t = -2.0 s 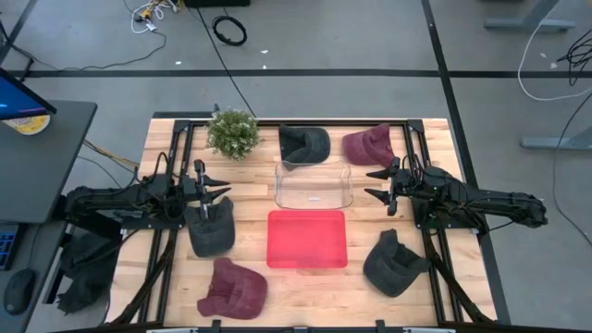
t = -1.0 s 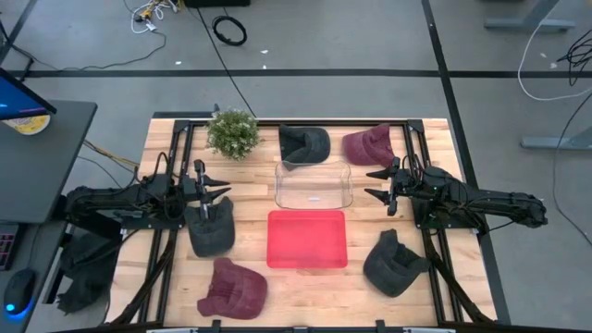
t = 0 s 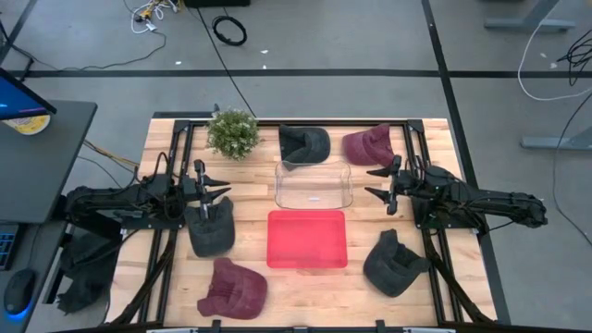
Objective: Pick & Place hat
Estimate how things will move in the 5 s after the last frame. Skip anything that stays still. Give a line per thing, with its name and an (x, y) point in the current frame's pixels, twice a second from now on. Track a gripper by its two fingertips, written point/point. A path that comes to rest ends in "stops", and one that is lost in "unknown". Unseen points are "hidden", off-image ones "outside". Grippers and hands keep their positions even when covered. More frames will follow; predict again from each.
robot's right gripper: (365, 187)/(367, 172) (393, 168)/(391, 152) (480, 162)/(466, 144) (467, 186)/(466, 164) (483, 173)/(476, 149) (425, 165)/(416, 146) (428, 183)/(415, 162) (446, 194)/(425, 175) (437, 221)/(415, 201) (403, 237)/(388, 213) (397, 246)/(387, 224)

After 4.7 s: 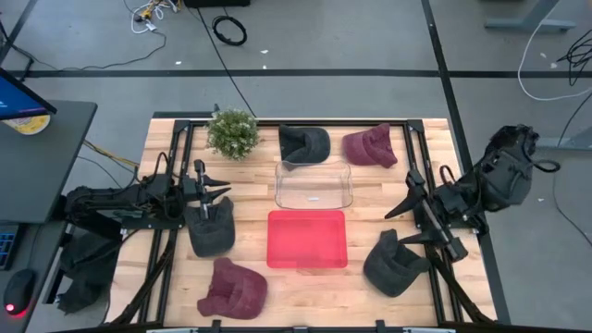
robot's right gripper: (399, 242)/(387, 218) (394, 242)/(387, 221) (386, 237)/(387, 219) (381, 251)/(385, 234) (388, 260)/(395, 244) (388, 265)/(395, 249) (375, 283)/(377, 264) (369, 274)/(373, 257) (379, 260)/(388, 245) (385, 257)/(395, 243) (383, 267)/(391, 252)

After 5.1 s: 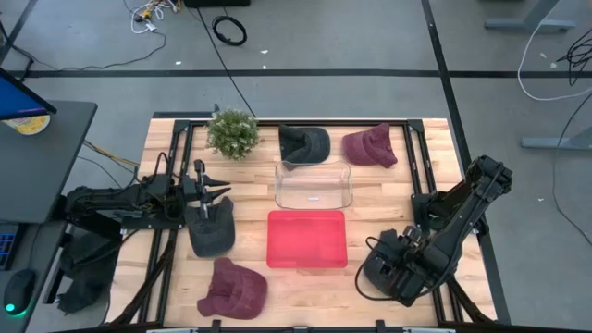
dark gray baseball cap: (394, 265) (394, 265) (394, 265) (394, 265) (394, 265) (394, 265) (394, 266) (394, 266) (387, 262) (368, 246) (347, 222)
robot's right gripper: (383, 266)/(391, 251) (385, 259)/(394, 245) (397, 263)/(406, 249) (390, 269)/(398, 255) (392, 272)/(400, 259) (388, 280)/(395, 265) (388, 275)/(395, 262) (394, 272)/(395, 270) (387, 264)/(387, 264) (371, 244)/(371, 244) (337, 223)/(337, 222)

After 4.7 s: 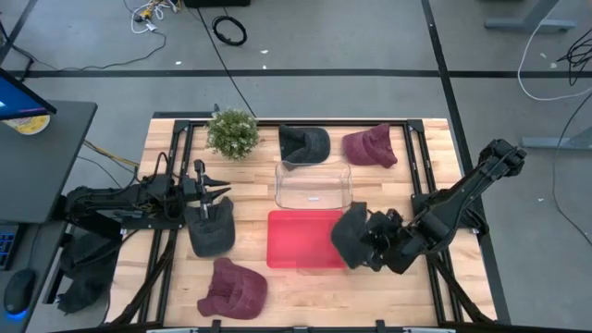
dark gray baseball cap: (359, 238) (339, 211) (319, 185) (318, 179) (321, 177) (314, 187) stops
robot's right gripper: (361, 239)/(361, 239) (326, 210)/(327, 209) (319, 187)/(319, 186) (321, 185)/(322, 185) (324, 182)/(325, 181) (320, 184)/(326, 180) (312, 186)/(320, 180) (311, 172)/(318, 167) (311, 148)/(318, 143) (314, 125)/(320, 121) (308, 127)/(315, 122)

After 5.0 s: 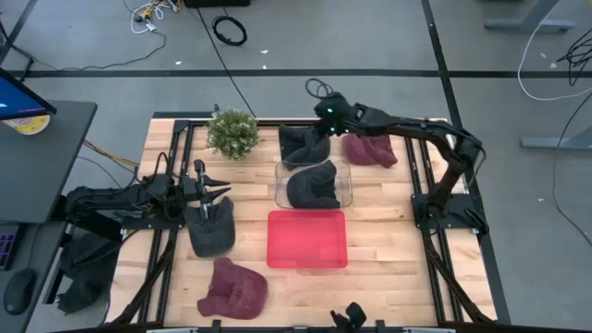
dark gray baseball cap: (303, 146) (303, 146) (303, 146) (303, 146) (303, 146) (303, 147) (302, 146) (300, 144) (299, 147) (300, 166) (308, 176)
robot's right gripper: (308, 127)/(315, 122) (304, 134)/(310, 130) (303, 142)/(310, 138) (305, 142)/(311, 138) (305, 141)/(310, 138) (304, 144)/(308, 141) (305, 141)/(306, 141) (305, 126)/(305, 126) (307, 140)/(307, 140) (309, 163)/(309, 163) (314, 172)/(314, 172)

